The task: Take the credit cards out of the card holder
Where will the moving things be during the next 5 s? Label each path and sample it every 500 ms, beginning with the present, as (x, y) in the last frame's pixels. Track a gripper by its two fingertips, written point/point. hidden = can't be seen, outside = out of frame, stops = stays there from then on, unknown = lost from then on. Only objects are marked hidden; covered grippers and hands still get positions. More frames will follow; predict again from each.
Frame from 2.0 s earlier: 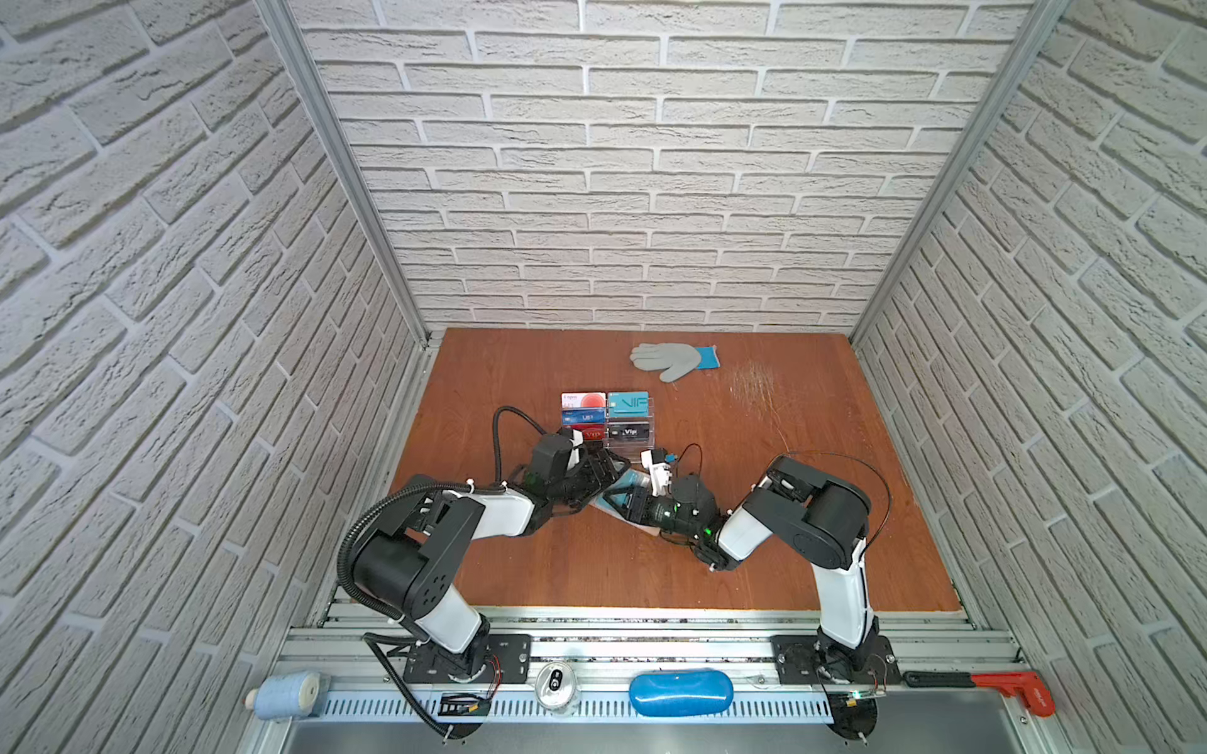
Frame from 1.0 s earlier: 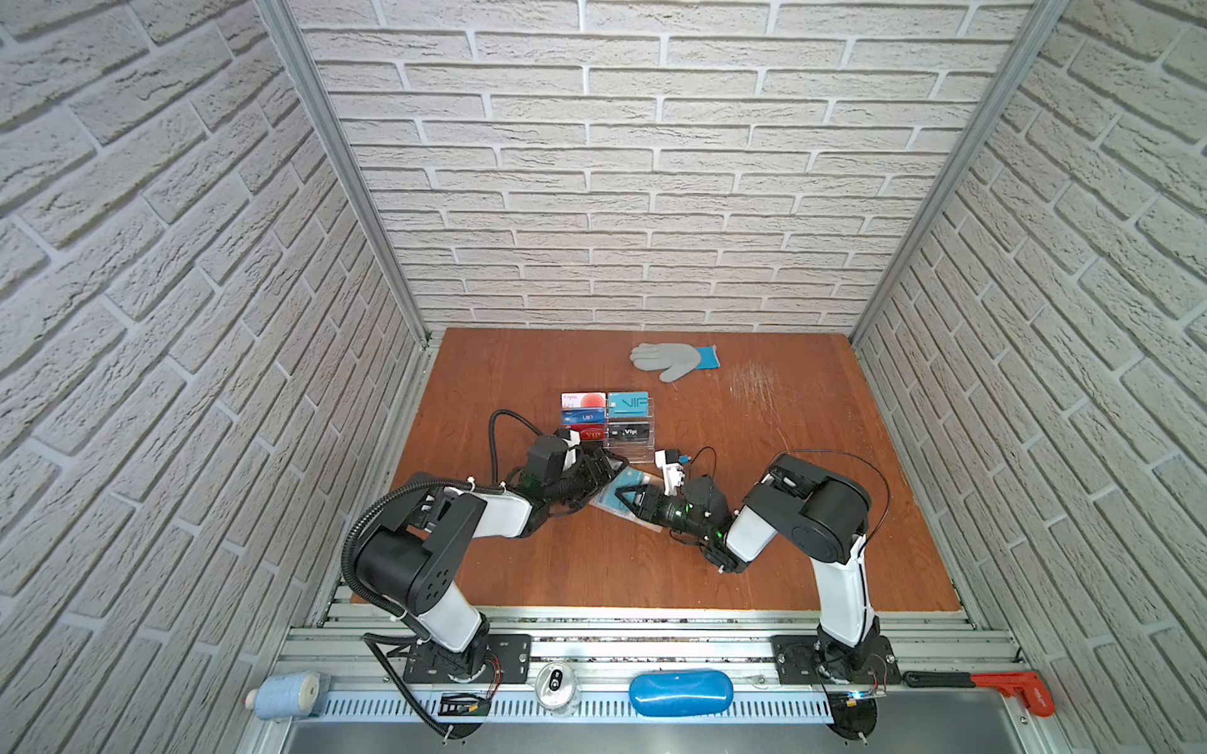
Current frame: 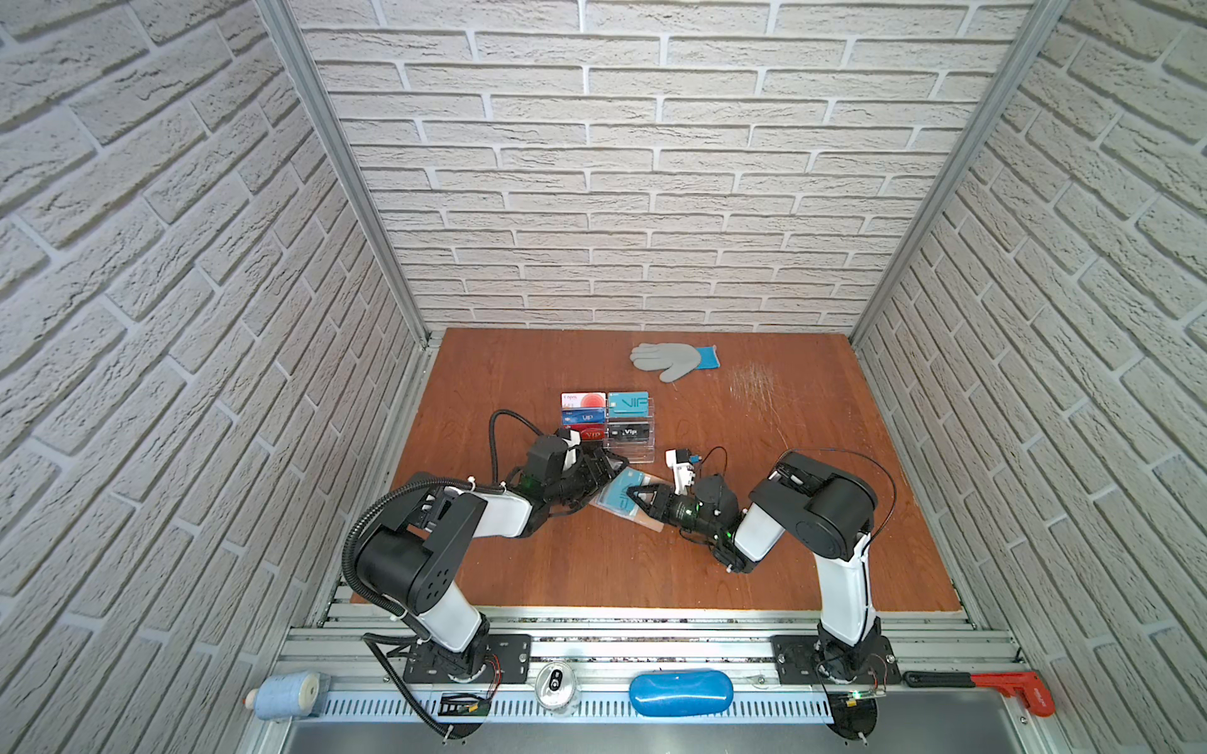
teal credit card: (634, 490) (634, 490) (634, 490) (637, 490) (646, 486) (655, 483) (664, 479) (698, 451) (709, 426) (683, 398) (651, 384)
left gripper: (622, 460)/(615, 473) (622, 460)/(615, 473) (622, 460)/(615, 473) (622, 460)/(615, 473) (623, 460)/(615, 473) (624, 460)/(615, 473) (624, 460)/(615, 473) (621, 459)/(613, 474) (613, 447)/(609, 467) (609, 432)/(608, 456) (612, 433)/(614, 456)
right gripper: (630, 488)/(630, 494) (632, 488)/(632, 494) (634, 488)/(634, 494) (639, 490)/(639, 496) (650, 487)/(650, 493) (661, 484)/(661, 489) (671, 481)/(671, 486) (705, 454)/(706, 460) (717, 430)/(719, 437) (692, 400)/(694, 407) (659, 382)/(659, 388)

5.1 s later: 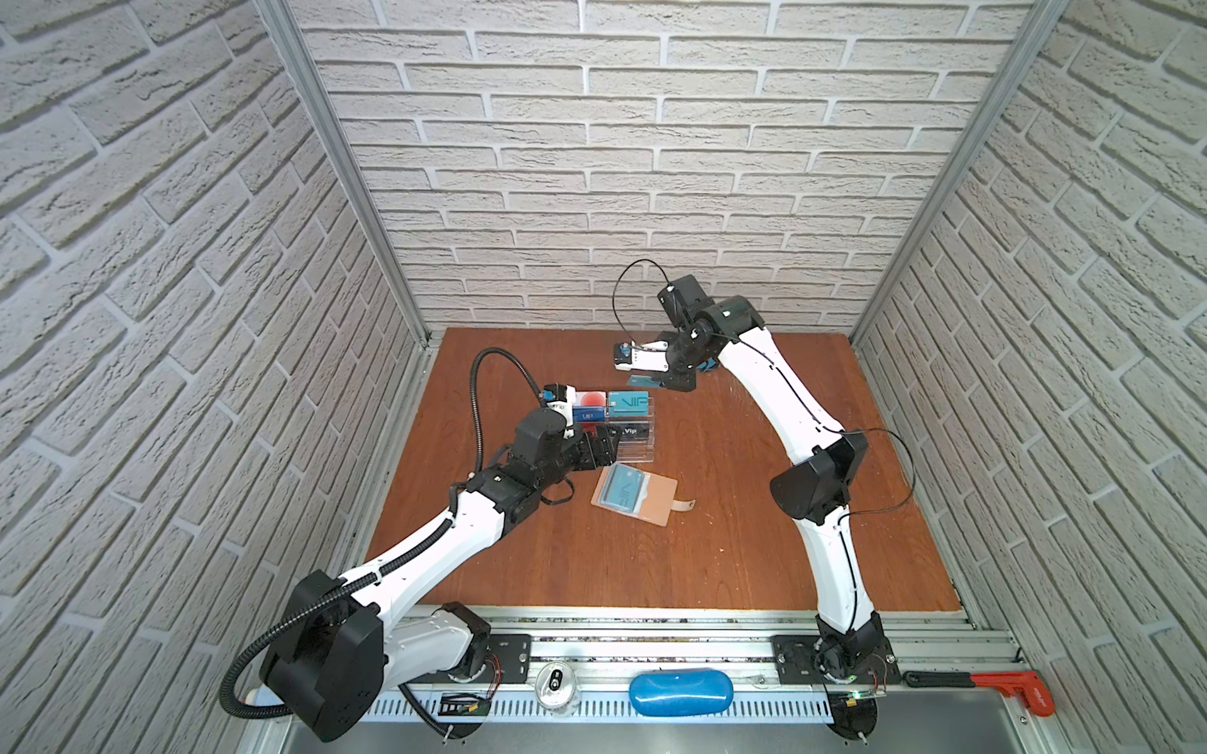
teal credit card: (645, 381) (636, 385) (628, 389) (624, 385) (625, 381) (626, 391) (628, 396) stops
right gripper: (653, 379)/(653, 385) (646, 383)/(646, 389) (639, 387)/(639, 393) (636, 383)/(636, 389) (636, 381)/(636, 386) (637, 389)/(637, 395) (636, 392)/(636, 398) (634, 396)/(634, 401) stops

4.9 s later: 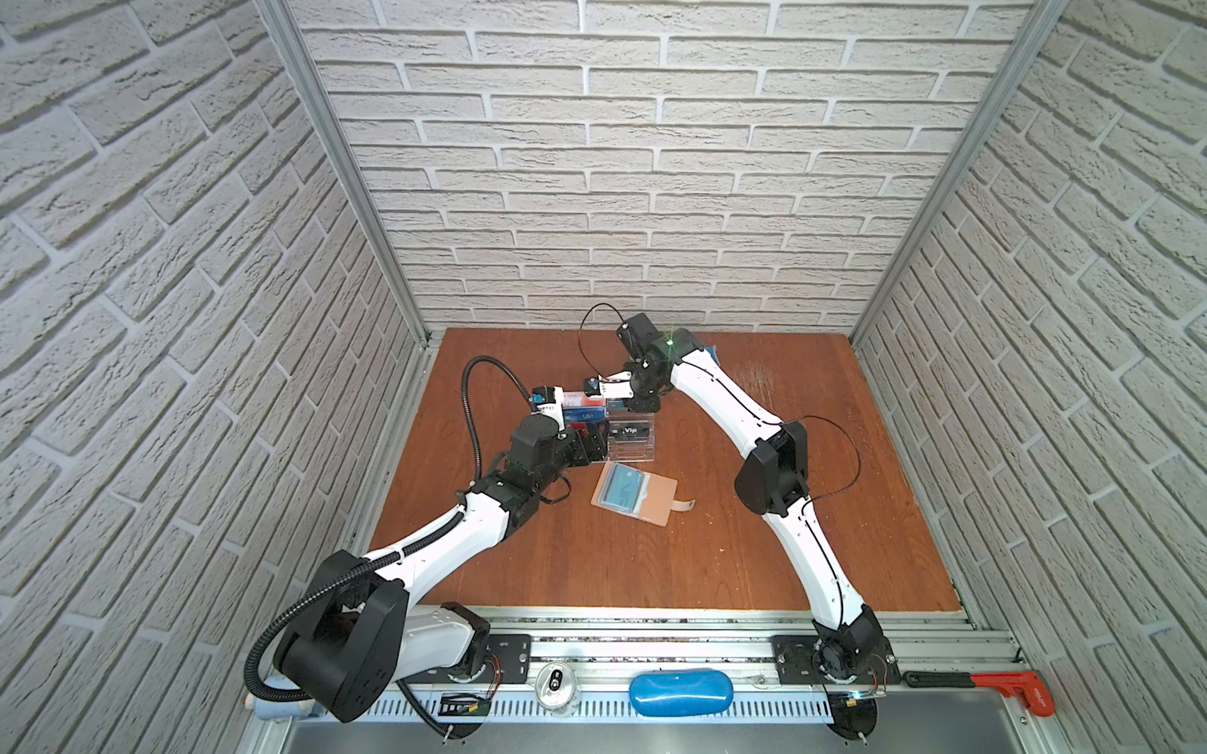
left gripper: (605, 428)/(607, 452) (605, 428)/(607, 452) (605, 429)/(607, 453) (604, 431)/(606, 456) (604, 432)/(605, 457) (605, 434)/(605, 458) (603, 433)/(603, 458) (592, 430)/(593, 456) (507, 446)/(515, 469) (492, 444)/(499, 466) (492, 441)/(499, 463)
right gripper: (630, 402)/(630, 407) (628, 398)/(629, 406) (627, 397)/(629, 407) (628, 401)/(633, 414) (625, 401)/(634, 414) (622, 390)/(636, 405) (630, 392)/(645, 408) (675, 399)/(690, 421) (745, 449)/(750, 474) (758, 463)/(763, 487) (761, 457)/(765, 480)

